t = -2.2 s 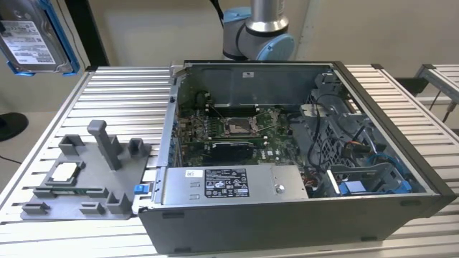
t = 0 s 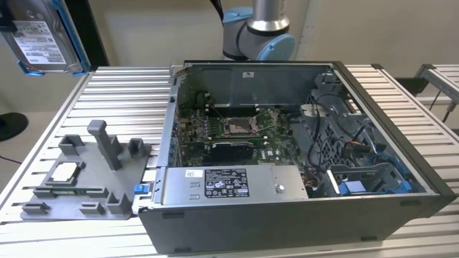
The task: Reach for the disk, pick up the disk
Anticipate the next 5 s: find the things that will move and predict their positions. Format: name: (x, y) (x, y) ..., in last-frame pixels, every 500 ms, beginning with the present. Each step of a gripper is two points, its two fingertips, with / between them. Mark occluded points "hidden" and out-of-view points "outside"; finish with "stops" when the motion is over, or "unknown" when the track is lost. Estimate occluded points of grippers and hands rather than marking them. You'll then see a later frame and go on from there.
hard disk in blue caddy: (37, 34) (42, 34) (47, 34) (51, 34) (55, 34) (60, 34) (65, 34) (72, 34) (78, 34) (85, 34) (91, 34)
gripper: (19, 28)/(19, 28) (24, 28)/(24, 28) (29, 28)/(29, 28) (33, 28)/(33, 28) (38, 28)/(38, 28) (43, 28)/(43, 28) (49, 28)/(49, 28) (56, 28)/(56, 28) (62, 28)/(62, 28) (70, 28)/(70, 28) (77, 28)/(77, 28)

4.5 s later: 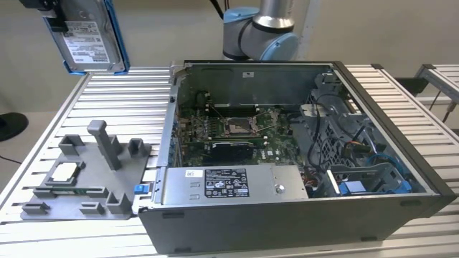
hard disk in blue caddy: (85, 34) (91, 34) (98, 34) (104, 34) (109, 34) (115, 34) (121, 34) (127, 34) (133, 34) (139, 34) (146, 34)
gripper: (70, 28)/(70, 28) (77, 28)/(77, 28) (83, 28)/(83, 28) (90, 28)/(90, 28) (97, 28)/(97, 28) (103, 28)/(103, 28) (109, 28)/(109, 28) (115, 28)/(115, 28) (121, 28)/(121, 28) (128, 28)/(128, 28) (134, 28)/(134, 28)

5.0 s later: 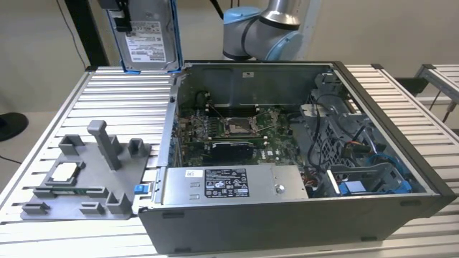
hard disk in blue caddy: (146, 34) (152, 34) (158, 34) (164, 34) (170, 34) (175, 34) (181, 34) (187, 33) (192, 33) (198, 33) (205, 33)
gripper: (134, 28)/(134, 28) (140, 28)/(140, 28) (146, 28)/(146, 28) (153, 28)/(153, 28) (159, 28)/(159, 28) (165, 28)/(165, 28) (171, 28)/(171, 28) (177, 28)/(177, 28) (183, 28)/(183, 28) (189, 28)/(189, 28) (195, 28)/(195, 28)

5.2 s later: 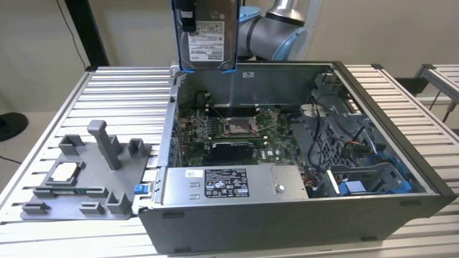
hard disk in blue caddy: (207, 33) (213, 33) (217, 33) (219, 33) (219, 33) (223, 33) (226, 33) (233, 33) (240, 33) (247, 33) (254, 33)
gripper: (197, 28)/(197, 28) (203, 28)/(203, 28) (209, 28)/(209, 28) (209, 28)/(209, 28) (210, 28)/(210, 28) (212, 28)/(212, 28) (217, 28)/(217, 28) (223, 28)/(223, 28) (230, 28)/(230, 28) (237, 28)/(237, 28) (244, 28)/(244, 28)

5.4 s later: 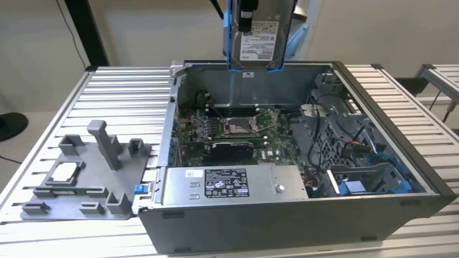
hard disk in blue caddy: (260, 33) (266, 33) (273, 33) (280, 33) (286, 33) (291, 33) (295, 33) (295, 33) (296, 33) (296, 33) (300, 33)
gripper: (250, 28)/(250, 28) (257, 28)/(257, 28) (264, 28)/(264, 28) (271, 28)/(271, 28) (277, 28)/(277, 28) (282, 28)/(282, 28) (285, 28)/(285, 28) (286, 28)/(286, 28) (286, 28)/(286, 28) (286, 28)/(286, 28) (290, 28)/(290, 28)

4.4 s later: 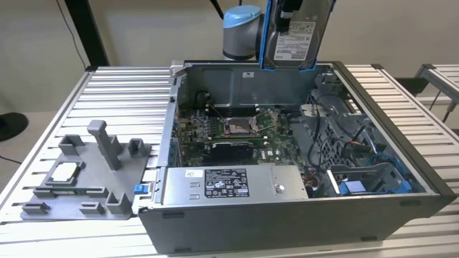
hard disk in blue caddy: (296, 33) (299, 33) (305, 33) (313, 33) (322, 33) (329, 33) (333, 33) (338, 33) (342, 33) stops
gripper: (286, 28)/(286, 28) (288, 28)/(288, 28) (295, 29)/(295, 29) (304, 29)/(304, 29) (313, 29)/(313, 29) (321, 29)/(321, 29) (328, 29)/(328, 29) (332, 29)/(332, 29) stops

